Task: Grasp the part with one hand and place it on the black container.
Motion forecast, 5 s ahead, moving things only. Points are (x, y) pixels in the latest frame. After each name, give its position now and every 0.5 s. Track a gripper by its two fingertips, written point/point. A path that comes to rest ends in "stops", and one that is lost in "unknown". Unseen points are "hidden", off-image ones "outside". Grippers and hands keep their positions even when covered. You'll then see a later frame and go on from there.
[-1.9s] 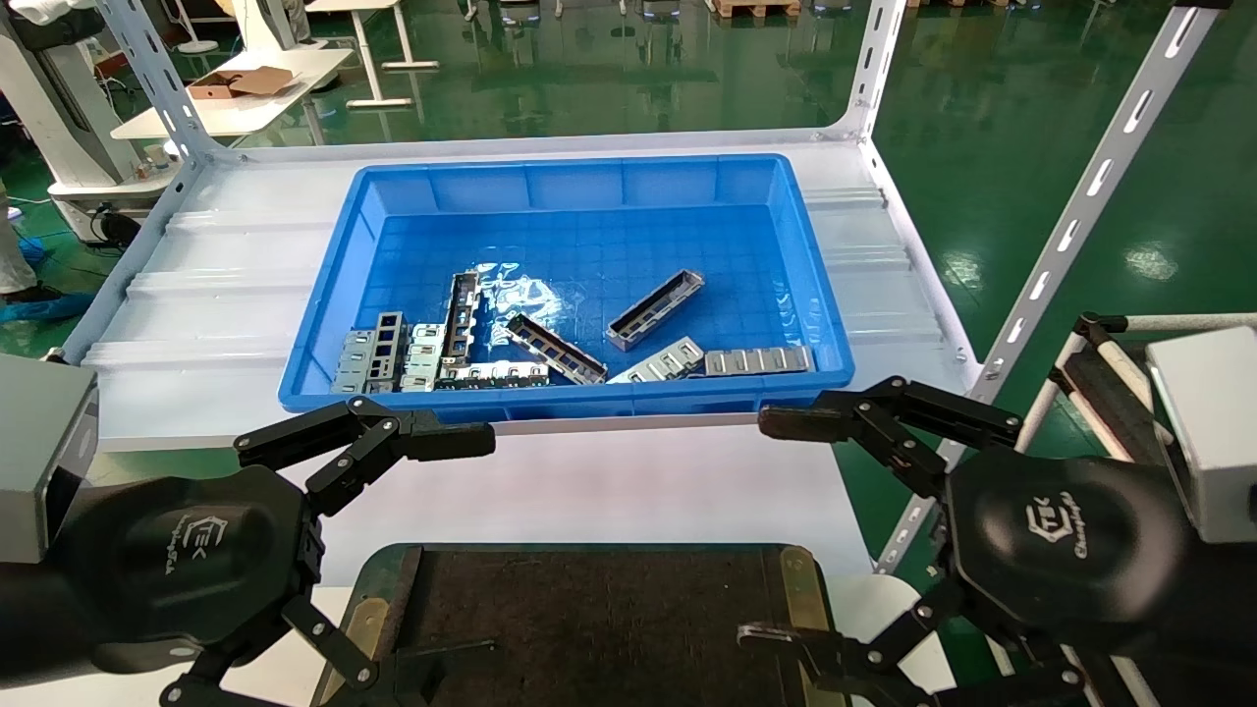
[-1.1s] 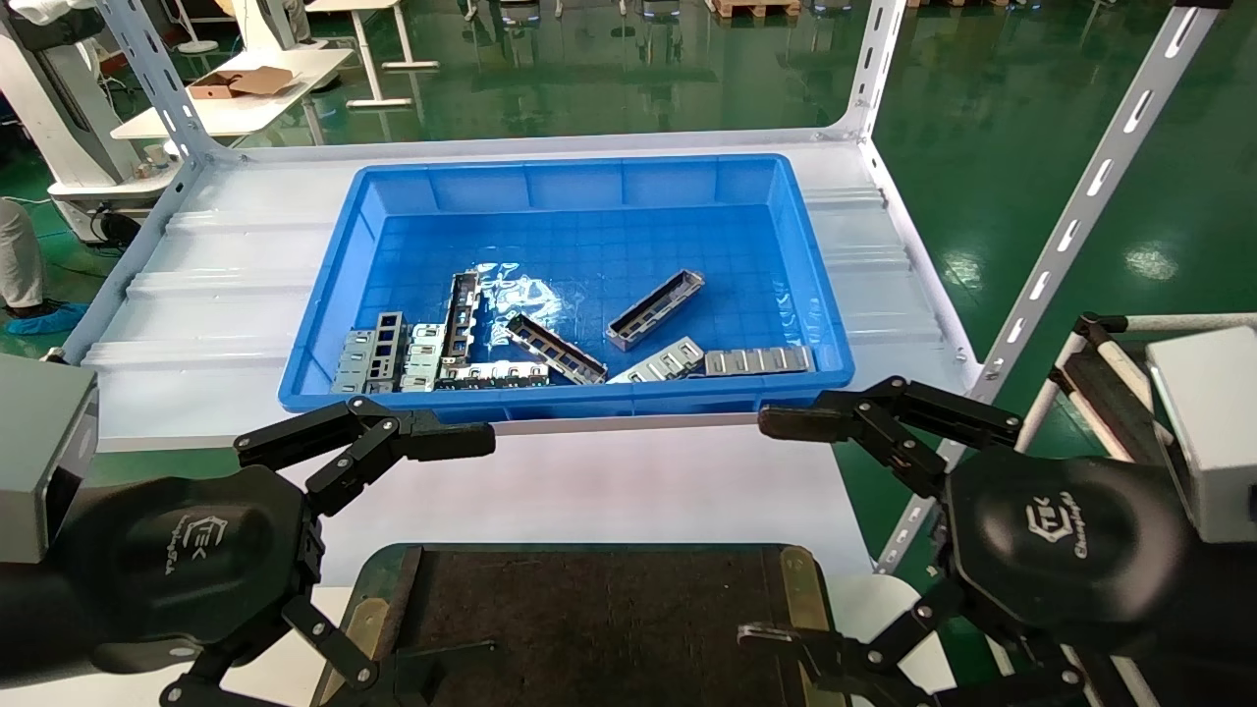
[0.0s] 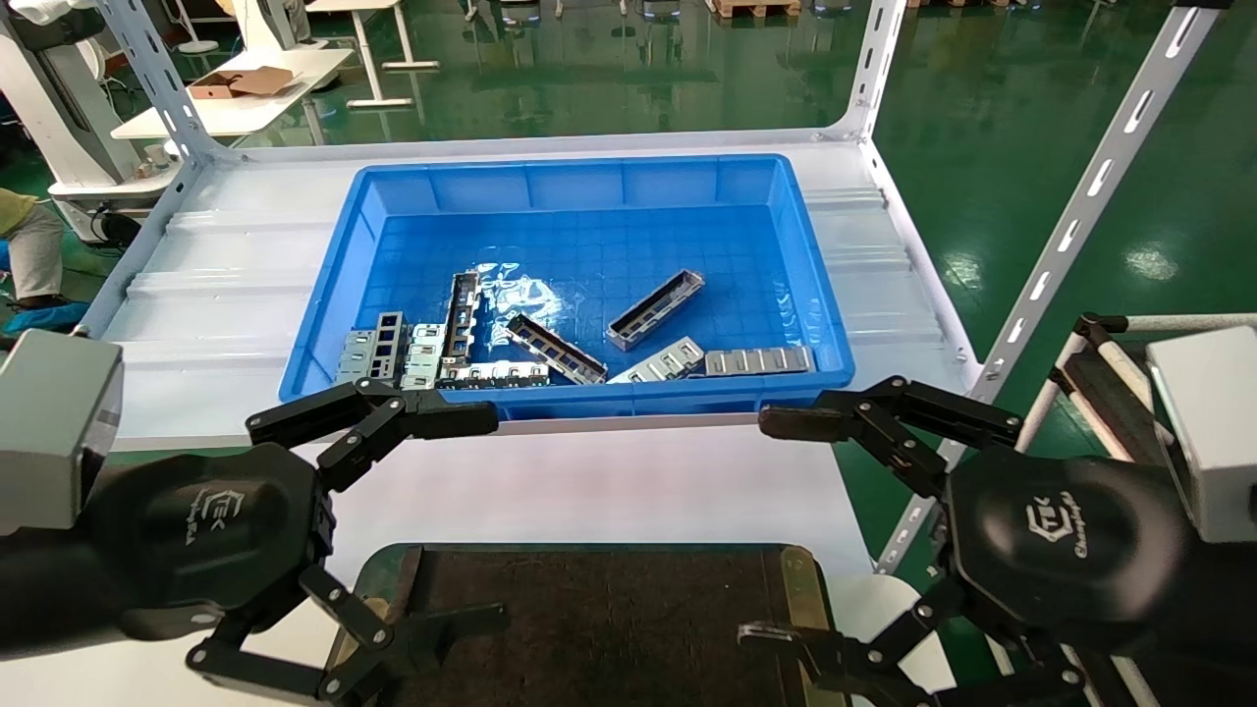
silver multi-port connector: (654, 310) (654, 310) (654, 310) (654, 310) (654, 310) (654, 310) (654, 310) (650, 307) (653, 282) (663, 236) (691, 264)
robot's left gripper: (496, 579)/(486, 426) (564, 467)/(533, 354) (623, 342)/(575, 267) (660, 297)/(607, 242) (671, 301)/(618, 256) (660, 317)/(606, 278) (658, 325)/(610, 292) (648, 322)/(619, 303) (642, 302)/(627, 293) (651, 256)/(637, 245) (661, 289)/(648, 273)
robot's right gripper: (822, 617)/(825, 449) (822, 617)/(825, 449) (822, 617)/(825, 449) (822, 617)/(825, 449) (822, 617)/(825, 449) (822, 616)/(824, 449) (813, 603)/(816, 457) (795, 566)/(799, 481) (789, 534)/(790, 508) stops

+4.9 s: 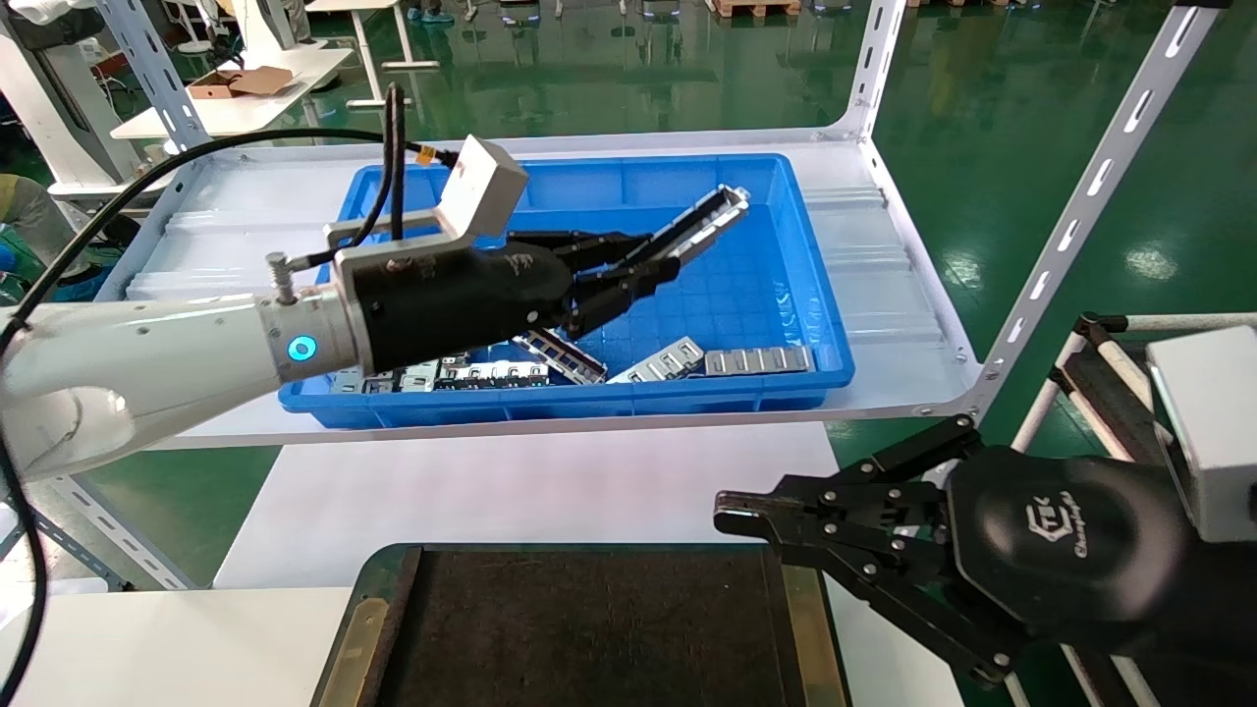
silver multi-port connector: (685, 236) (711, 379) (686, 462) (661, 545) (638, 590) (623, 587) (621, 597) (621, 601) stops
robot's left gripper: (658, 271)/(645, 256) (671, 413)/(660, 393) (669, 590)/(657, 572) (649, 624)/(635, 613) (639, 612)/(623, 607) (627, 605)/(611, 604) (625, 614)/(609, 613) (625, 622)/(608, 622) (633, 626)/(610, 625) (641, 610)/(598, 608) (653, 602)/(593, 584)
robot's right gripper: (788, 525)/(789, 517) (788, 525)/(789, 517) (788, 525)/(789, 517) (788, 525)/(789, 517) (788, 525)/(789, 517) (788, 525)/(789, 517) (788, 525)/(789, 517) (788, 525)/(789, 517) (789, 532)/(790, 510) (794, 561)/(797, 485) (811, 599)/(814, 459)

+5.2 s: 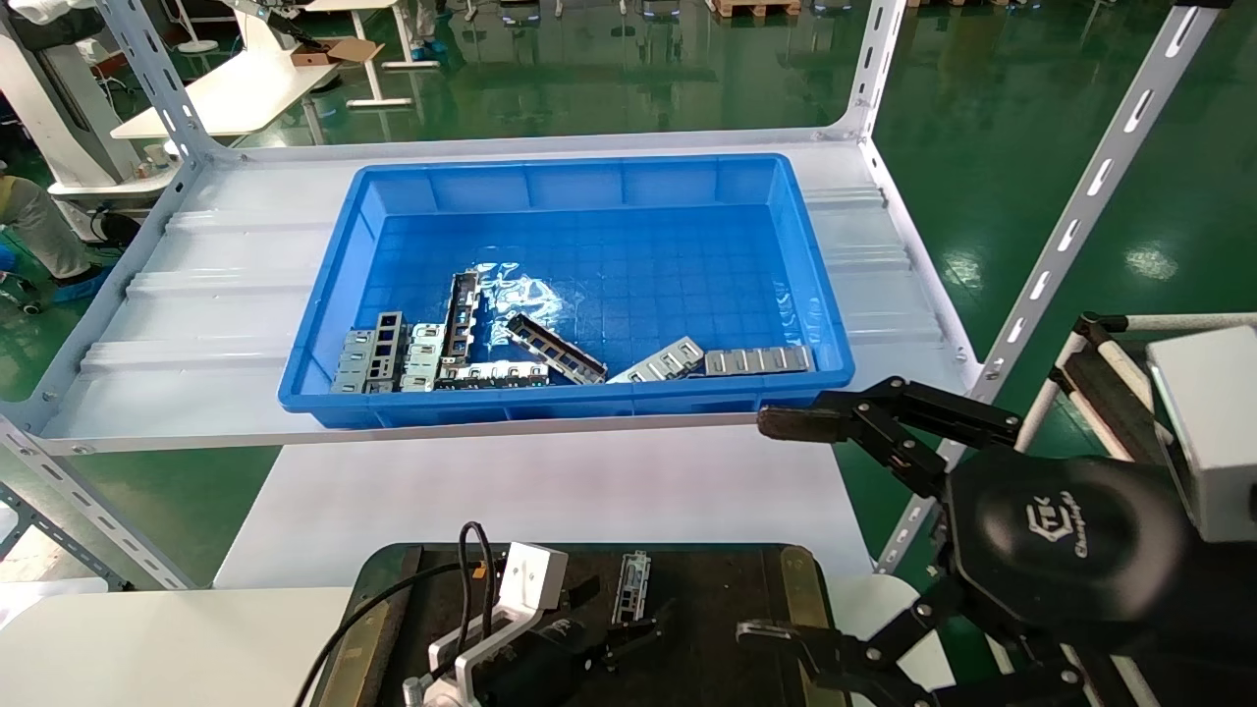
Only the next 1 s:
robot's left gripper: (658, 615)/(597, 589) (649, 650)/(591, 607) (620, 685)/(569, 629)

